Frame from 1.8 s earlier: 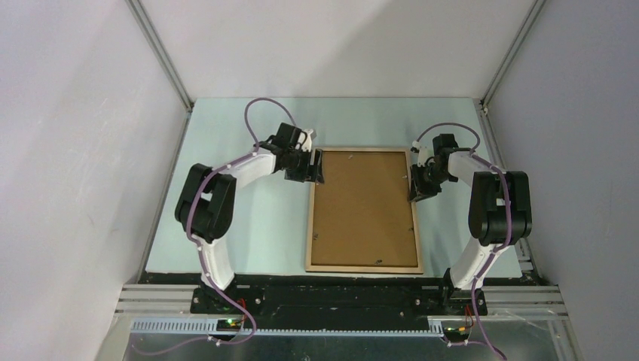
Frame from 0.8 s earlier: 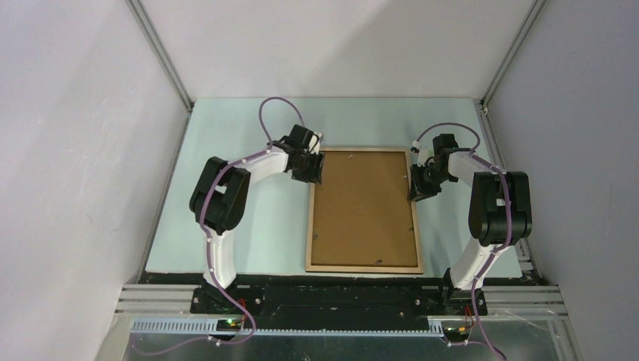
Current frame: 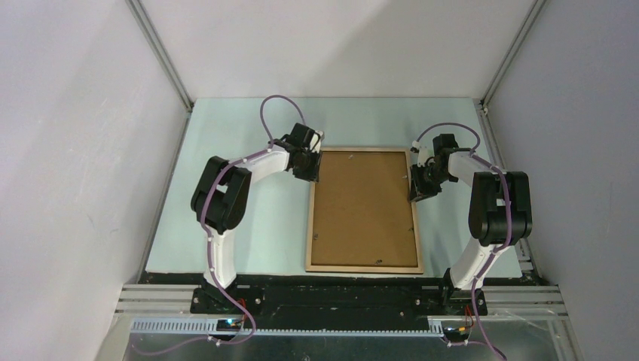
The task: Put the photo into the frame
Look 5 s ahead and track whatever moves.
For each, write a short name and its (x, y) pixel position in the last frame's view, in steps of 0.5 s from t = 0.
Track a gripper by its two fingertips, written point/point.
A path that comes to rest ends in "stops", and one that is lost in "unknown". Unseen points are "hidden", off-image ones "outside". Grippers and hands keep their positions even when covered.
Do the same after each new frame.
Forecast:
wooden picture frame: (363, 207) (363, 207) (364, 207) (368, 204) (369, 201) (372, 198) stops
robot's left gripper: (312, 180)/(318, 181) (313, 180)/(317, 181) (306, 178)/(325, 183) (299, 184)/(321, 193) (303, 197)/(323, 209) (310, 205)/(328, 220) (316, 215)/(330, 228) (317, 212)/(331, 224) (318, 213)/(328, 222) stops
robot's right gripper: (410, 200)/(413, 200) (410, 200)/(413, 200) (411, 199)/(415, 199) (414, 195)/(417, 196) (414, 193)/(417, 195) (419, 191)/(422, 192) stops

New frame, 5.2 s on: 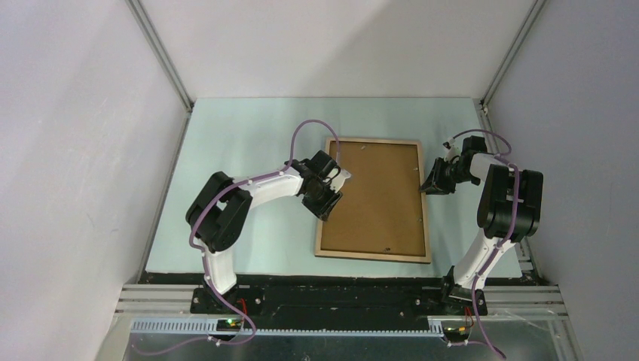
robot's left gripper: (319, 214)/(326, 221) (319, 214)/(326, 220) (319, 214)/(326, 220) (314, 205)/(328, 220) (308, 194)/(326, 213) (295, 180)/(315, 198) (292, 179)/(312, 197) (291, 180)/(312, 197) (290, 181)/(310, 199) stops
robot's right gripper: (421, 190)/(424, 192) (421, 190)/(424, 192) (421, 190)/(423, 192) (421, 190)/(424, 192) (415, 188)/(425, 192) (408, 187)/(425, 191) (412, 189)/(425, 192) (422, 191)/(424, 192) (425, 178)/(426, 178) (421, 172)/(422, 172) (406, 166)/(407, 166)

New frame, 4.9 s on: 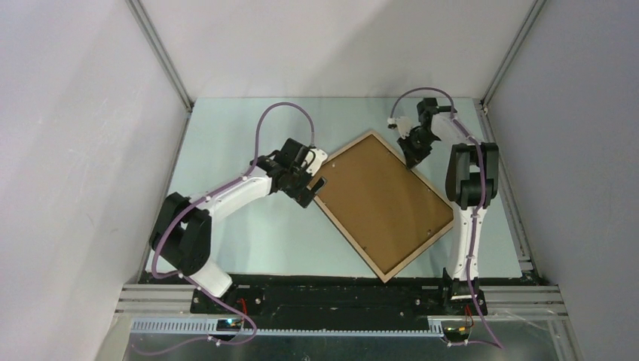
wooden picture frame: (380, 200) (367, 197) (357, 202) stops
robot's left gripper: (288, 183)/(308, 200) (280, 181)/(301, 197) (276, 174)/(298, 187) (281, 181)/(301, 191) (286, 182)/(300, 189) (288, 184)/(296, 187) (289, 184)/(295, 187) (289, 184)/(294, 186) (282, 186)/(293, 190) stops
robot's right gripper: (409, 168)/(410, 167) (390, 160)/(390, 160) (373, 162)/(373, 162) (367, 164)/(367, 163) stops

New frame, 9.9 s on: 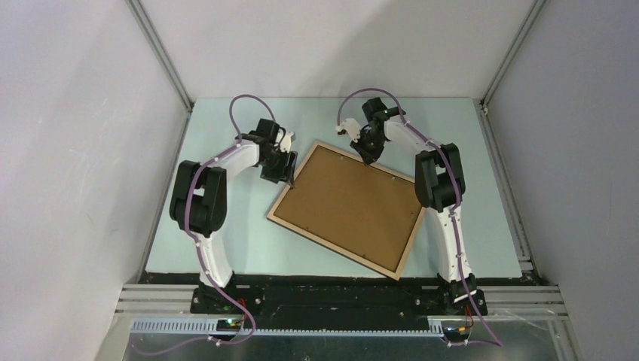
robot's left gripper: (278, 182)/(293, 184) (281, 182)/(294, 186) (282, 186)/(294, 189) (287, 188)/(292, 189) (288, 188)/(291, 189) (282, 185)/(299, 191) (284, 166)/(302, 171) (288, 168)/(304, 171) (292, 172)/(303, 174) (298, 173)/(301, 173) (299, 173)/(299, 173)
robot's right gripper: (367, 164)/(367, 164) (367, 164)/(367, 164) (367, 164)/(367, 164) (367, 164)/(367, 164) (367, 164)/(367, 164) (367, 164)/(367, 164) (364, 167)/(369, 157) (365, 167)/(374, 152) (385, 171)/(400, 157) (425, 170)/(451, 167) (425, 195)/(445, 199)

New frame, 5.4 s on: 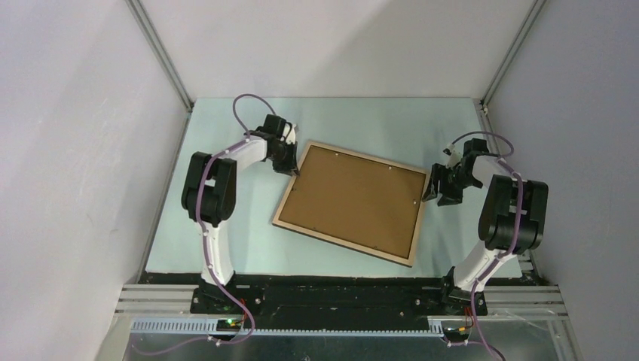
robot's right gripper: (424, 199)/(437, 203) (418, 192)/(424, 194) (419, 182)/(421, 183) (415, 171)/(418, 171) (414, 162)/(429, 164) (412, 183)/(429, 184) (411, 186)/(426, 186) (409, 184)/(421, 184) (412, 183)/(420, 183) stops

